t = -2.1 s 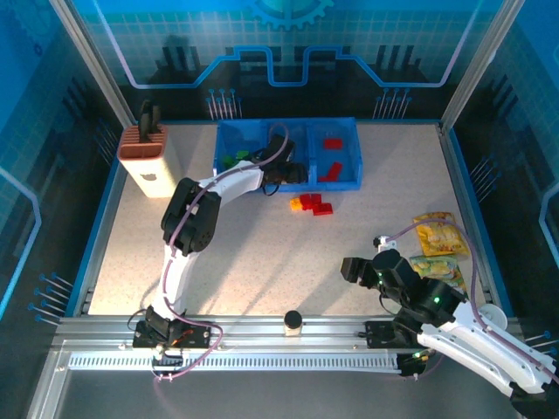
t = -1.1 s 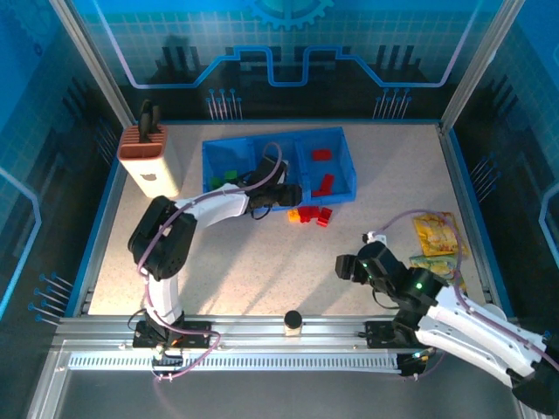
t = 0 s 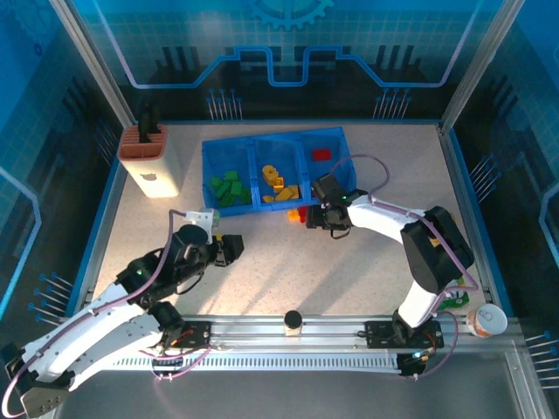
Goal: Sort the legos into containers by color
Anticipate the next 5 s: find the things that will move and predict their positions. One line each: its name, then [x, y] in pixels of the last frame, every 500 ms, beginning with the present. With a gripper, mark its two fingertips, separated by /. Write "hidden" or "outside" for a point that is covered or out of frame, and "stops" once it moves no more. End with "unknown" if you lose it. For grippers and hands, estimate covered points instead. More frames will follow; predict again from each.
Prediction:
red lego brick: [304, 214] [304, 214] [304, 214] [304, 214] [304, 214] hidden hidden hidden hidden hidden [314, 187]
robot's left gripper: [223, 237]/[241, 238] [220, 241]/[237, 242] [219, 244]/[236, 245] [224, 254]/[240, 254] [230, 262]/[245, 262] [234, 260]/[249, 260] [232, 260]/[247, 260] [229, 261]/[245, 261] [230, 261]/[245, 261] [230, 263]/[246, 263] [233, 264]/[249, 265]
robot's right gripper: [313, 221]/[332, 222] [318, 220]/[335, 221] [328, 224]/[337, 225] [328, 193]/[337, 193] [317, 183]/[338, 184] [314, 210]/[335, 209] [299, 215]/[317, 213] [300, 220]/[314, 218] [302, 218]/[310, 217] [317, 199]/[325, 199] [317, 180]/[332, 181]

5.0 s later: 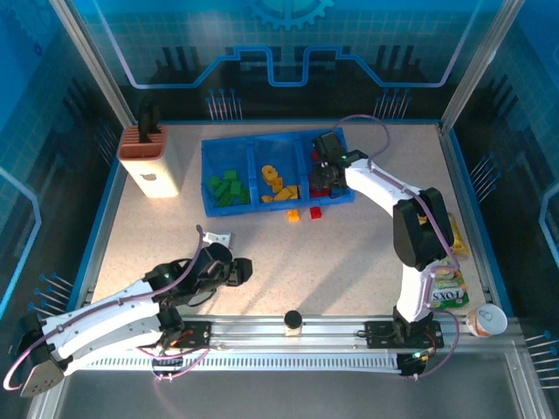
small yellow lego brick: [293, 215] hidden hidden hidden hidden hidden hidden hidden hidden hidden [275, 189]
robot's left gripper: [233, 264]/[249, 265] [247, 253]/[266, 254] [283, 232]/[303, 233] [281, 222]/[299, 224] [284, 215]/[301, 216] [284, 214]/[295, 215] [286, 213]/[293, 213] [277, 184]/[285, 184] [264, 180]/[279, 180] [256, 178]/[273, 178] [240, 208]/[258, 209]
robot's right gripper: [318, 180]/[331, 181] [322, 192]/[344, 193] [331, 213]/[354, 214] [344, 225]/[366, 227] [344, 226]/[366, 229] [347, 231]/[368, 234] [348, 231]/[369, 235] [348, 236]/[369, 239] [348, 239]/[369, 243] [340, 242]/[362, 245] [320, 228]/[342, 228]

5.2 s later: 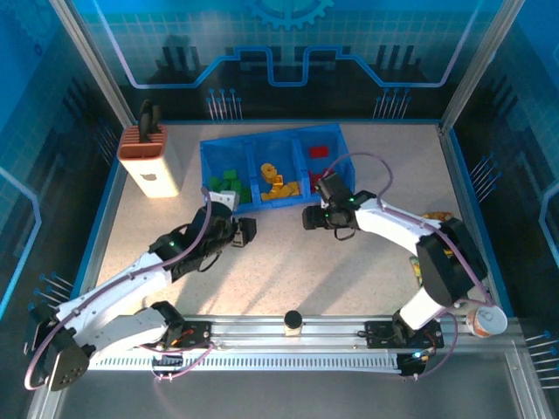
robot's left gripper: [235, 221]/[252, 222] [228, 239]/[244, 240] [228, 243]/[243, 244] [227, 243]/[242, 243] [221, 244]/[236, 244] [219, 245]/[235, 245] [203, 238]/[229, 237] [192, 225]/[224, 224] [175, 221]/[211, 219] [169, 223]/[205, 221] [164, 228]/[199, 224]
robot's right gripper: [309, 221]/[331, 219] [310, 216]/[325, 214] [314, 216]/[323, 214] [313, 200]/[322, 199] [315, 182]/[328, 182] [314, 188]/[334, 186] [321, 182]/[344, 181] [339, 190]/[372, 187] [361, 214]/[395, 211] [379, 225]/[415, 226] [377, 234]/[411, 233]

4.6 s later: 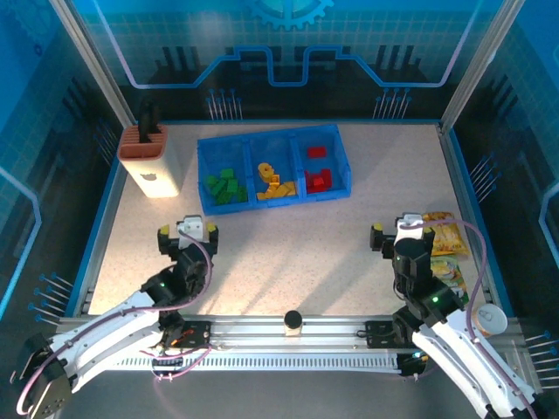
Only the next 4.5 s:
robot's left gripper: [169, 226]/[204, 224] [164, 228]/[199, 223] [162, 223]/[196, 217] [167, 216]/[200, 212] [176, 205]/[209, 203] [172, 202]/[204, 199] [180, 199]/[212, 199] [175, 192]/[205, 190] stops
robot's right gripper: [381, 224]/[417, 226] [376, 232]/[411, 231] [380, 220]/[414, 223] [375, 214]/[409, 215] [365, 206]/[396, 203] [358, 205]/[389, 200] [359, 198]/[389, 193] [365, 193]/[396, 191] stops

